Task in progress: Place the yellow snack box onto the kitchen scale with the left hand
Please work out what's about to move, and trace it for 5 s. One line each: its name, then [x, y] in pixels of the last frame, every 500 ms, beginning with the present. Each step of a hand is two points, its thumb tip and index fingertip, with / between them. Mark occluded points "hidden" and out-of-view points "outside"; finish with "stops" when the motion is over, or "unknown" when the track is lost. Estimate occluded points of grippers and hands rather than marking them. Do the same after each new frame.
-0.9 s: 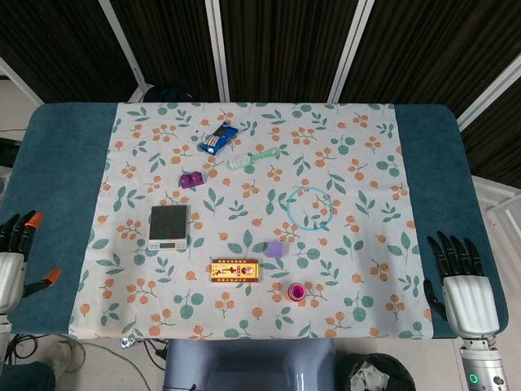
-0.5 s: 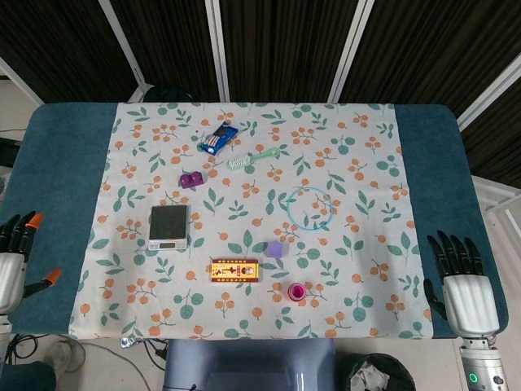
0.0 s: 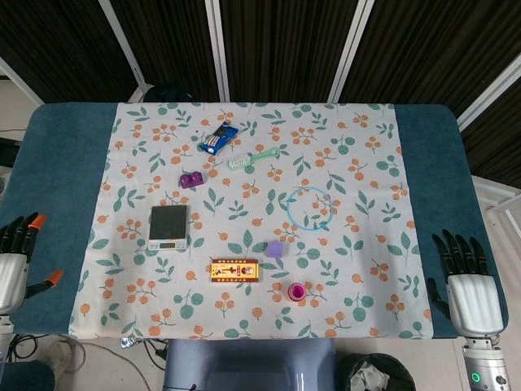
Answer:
left hand: [61, 270]/[44, 215] [68, 261]/[72, 222] [101, 264]/[115, 233] [126, 266]/[142, 240] [132, 270]/[147, 244] [135, 269]/[151, 243] [136, 269]/[152, 244] [136, 269]/[152, 244] [145, 270]/[162, 237] [163, 279]/[182, 232] [190, 283]/[212, 234]
right hand: [431, 278]/[434, 235] [433, 278]/[436, 235] [434, 277]/[438, 234] [436, 276]/[440, 233] [439, 276]/[444, 232] stops

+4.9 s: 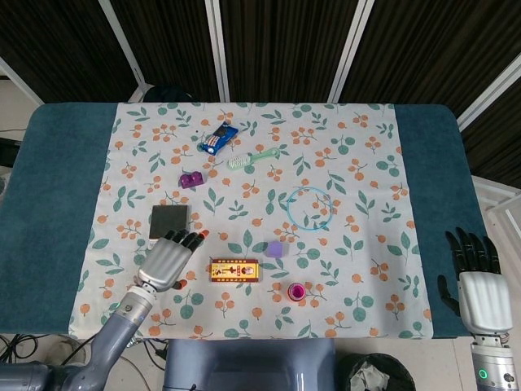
yellow snack box: [234, 270] [234, 270] [234, 270] [235, 268] [227, 254] [207, 233] [175, 218] [165, 219] stops
left hand: [186, 282]/[208, 232] [208, 288]/[229, 239] [218, 289]/[238, 243] [219, 285]/[238, 246] [211, 271]/[228, 234] [190, 250]/[207, 213] [158, 234]/[177, 199] [148, 234]/[168, 201] [145, 237]/[167, 202] [141, 236]/[165, 197] [140, 235]/[164, 192]

